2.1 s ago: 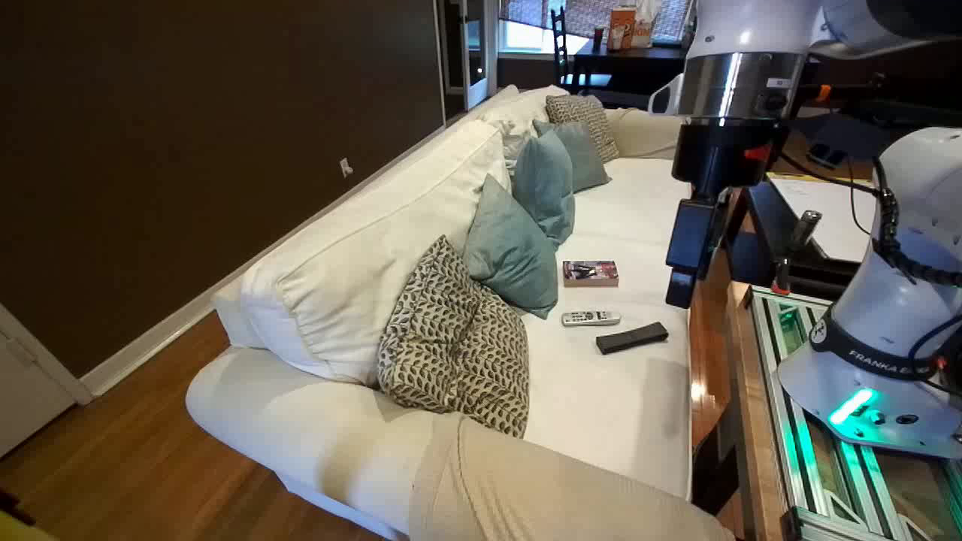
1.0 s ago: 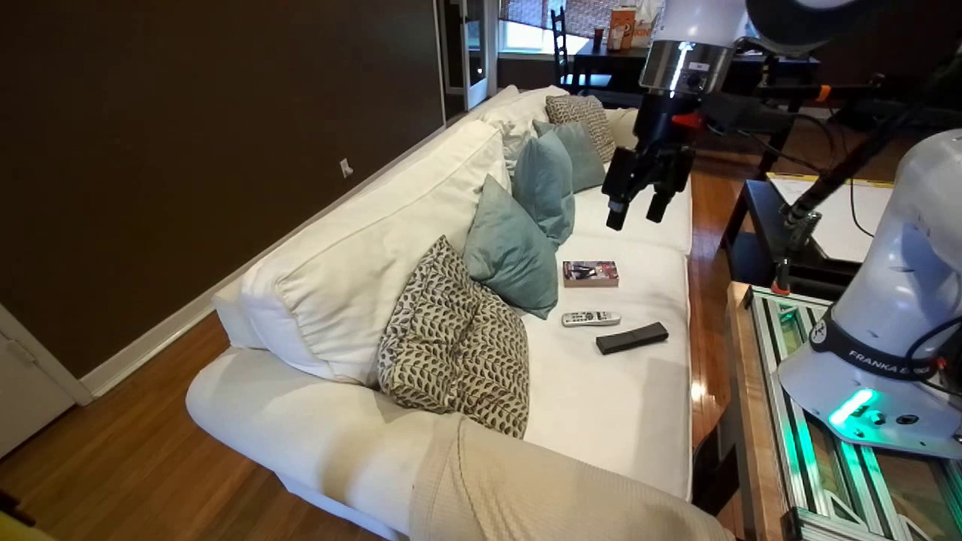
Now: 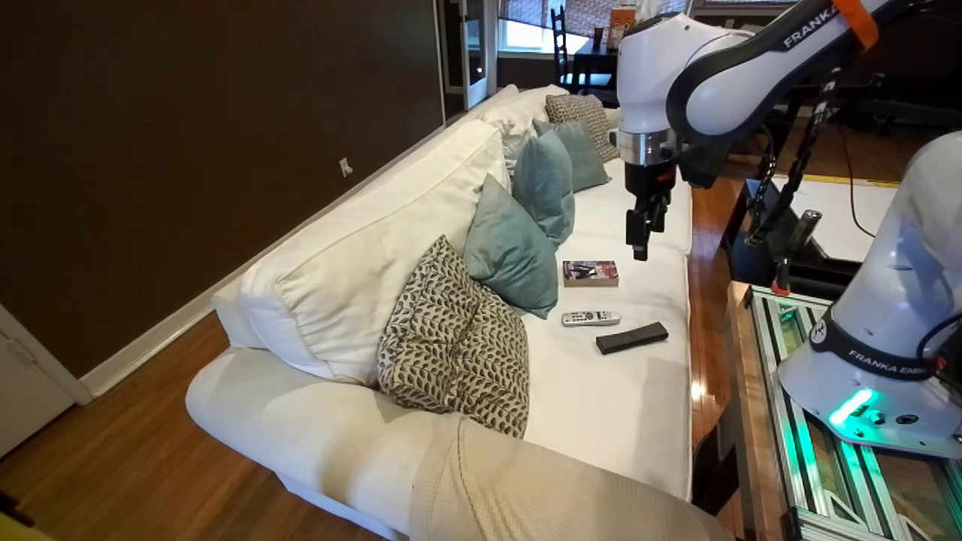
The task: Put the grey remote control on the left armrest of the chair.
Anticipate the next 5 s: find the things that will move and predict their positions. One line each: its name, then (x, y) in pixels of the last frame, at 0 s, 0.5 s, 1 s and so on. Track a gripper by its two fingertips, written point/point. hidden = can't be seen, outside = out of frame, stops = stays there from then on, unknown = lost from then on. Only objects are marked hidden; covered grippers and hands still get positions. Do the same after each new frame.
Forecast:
gripper: (656, 232)/(642, 258) (654, 230)/(639, 257) (646, 222)/(632, 249) (620, 222)/(608, 247) (618, 244)/(606, 267) (616, 242)/(605, 266) (608, 248)/(605, 275) (605, 283)/(605, 308) (605, 291)/(605, 315) (602, 298)/(604, 321) (597, 303)/(599, 326)

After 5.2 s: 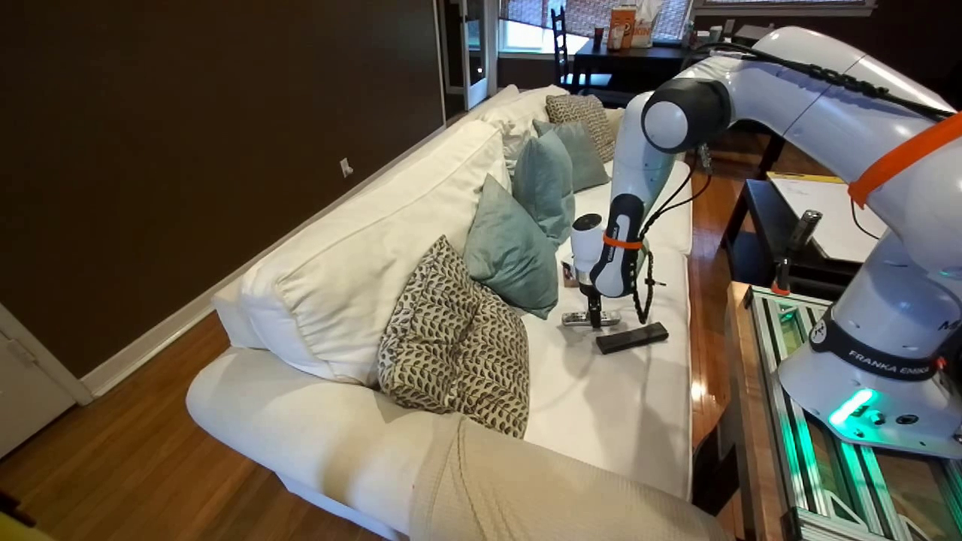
grey remote control: (591, 319) (590, 318) (586, 317) (579, 317) (569, 318) (555, 337) (547, 358) (539, 370) (531, 381) (521, 405) (515, 435)
gripper: (595, 303)/(597, 325) (593, 311)/(593, 323) (589, 311)/(590, 324) (583, 310)/(586, 324) (569, 310)/(575, 326) (546, 326)/(557, 343) (543, 351)/(560, 367) (541, 357)/(559, 373) (533, 361)/(553, 376) (508, 394)/(531, 407) (505, 419)/(530, 431)

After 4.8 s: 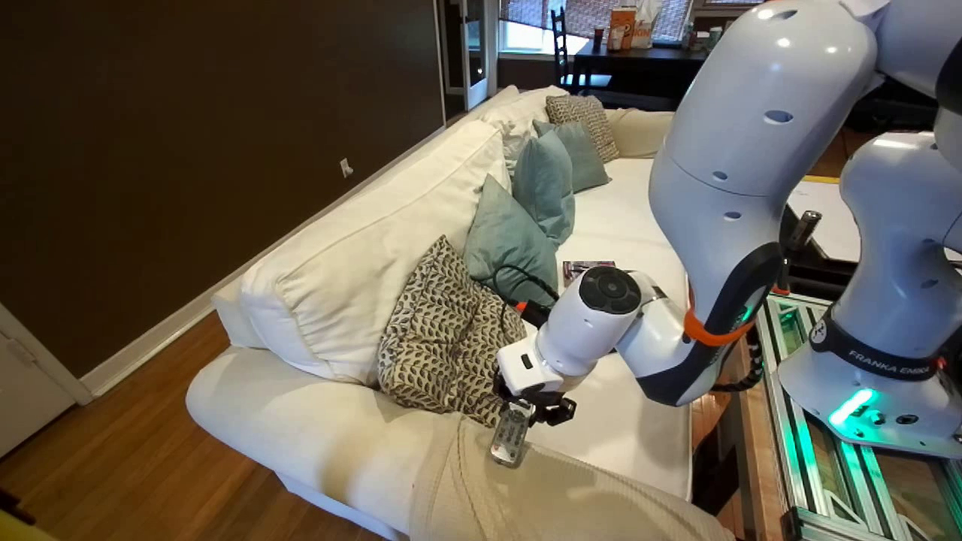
grey remote control: (514, 427) (516, 448) (515, 460) (512, 467) (509, 473) stops
gripper: (505, 410)/(529, 423) (506, 434)/(532, 446) (504, 448)/(531, 459) (501, 453)/(528, 462) (497, 457)/(525, 465) (494, 461)/(522, 469) (483, 460)/(535, 472) (476, 446)/(527, 457) (464, 421)/(516, 436) (471, 389)/(523, 414) (479, 370)/(530, 403)

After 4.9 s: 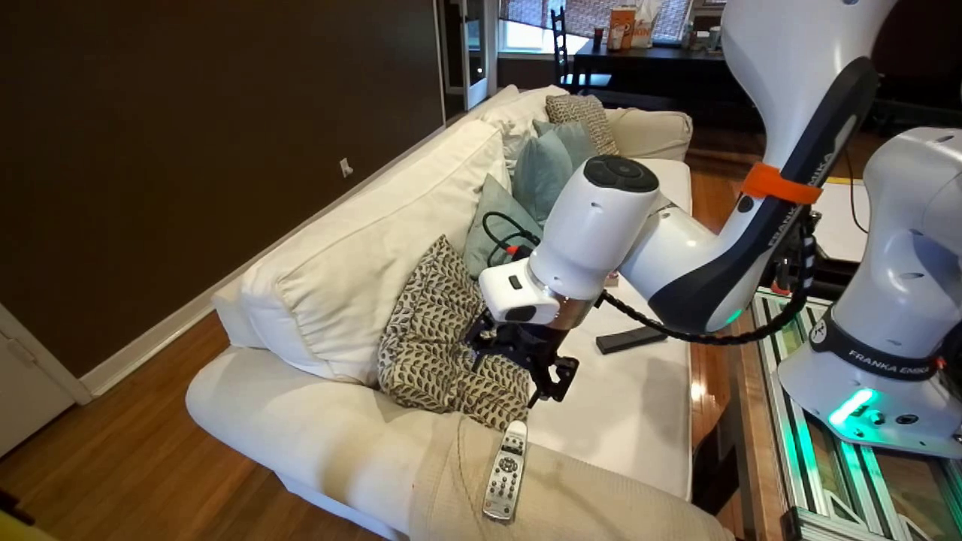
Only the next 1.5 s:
gripper: (477, 371)/(528, 402) (493, 380)/(543, 421) (499, 377)/(545, 421) (499, 374)/(543, 418)

